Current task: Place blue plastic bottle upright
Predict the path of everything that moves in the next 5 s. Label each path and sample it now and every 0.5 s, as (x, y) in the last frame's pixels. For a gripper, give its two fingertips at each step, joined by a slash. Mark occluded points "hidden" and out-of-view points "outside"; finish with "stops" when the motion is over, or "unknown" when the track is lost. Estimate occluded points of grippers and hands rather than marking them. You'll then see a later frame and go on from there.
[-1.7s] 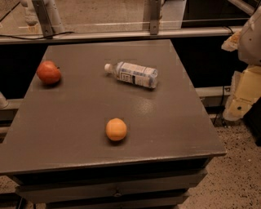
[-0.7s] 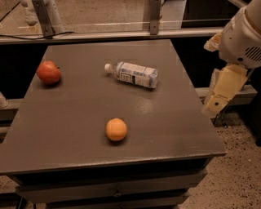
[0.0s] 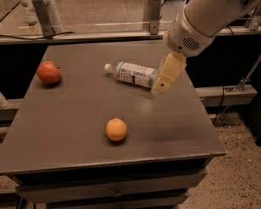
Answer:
clear plastic bottle with white cap: (133, 75) (133, 75) (133, 75) (133, 75) (133, 75) (133, 75) (133, 75) (133, 75) (135, 74) (137, 74) (135, 68)
robot gripper with yellow fingers: (156, 93)/(164, 38) (149, 94)/(158, 40) (134, 91)/(145, 42) (118, 87)/(130, 44) (112, 85)/(123, 46) (112, 85)/(121, 48) (114, 86)/(123, 50) (117, 83)/(123, 56) (120, 80)/(124, 61) (121, 80)/(126, 62) (119, 71)/(124, 54)

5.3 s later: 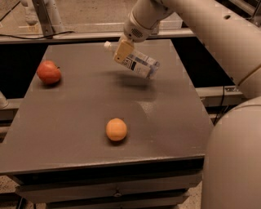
clear plastic bottle with white cap: (134, 61) (132, 54) (130, 47) (128, 41) (127, 37) (127, 37) (126, 38) (125, 44) (126, 49) (128, 52) (128, 53)
robot gripper with yellow fingers: (117, 62)/(123, 46) (116, 52)/(121, 37) (115, 42)/(120, 28) (115, 34)/(119, 21) (115, 30)/(122, 16) (115, 31)/(122, 16) (116, 34)/(124, 18) (116, 40)/(124, 24) (118, 46)/(126, 29) (120, 49)/(128, 33) (120, 49)/(128, 33)

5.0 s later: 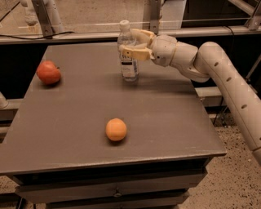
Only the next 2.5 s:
robot gripper with yellow fingers: (120, 49)/(128, 33) (121, 50)/(130, 34) (123, 53)/(134, 35) (126, 67)/(142, 30) (133, 70)/(149, 28) (151, 66)/(167, 24)

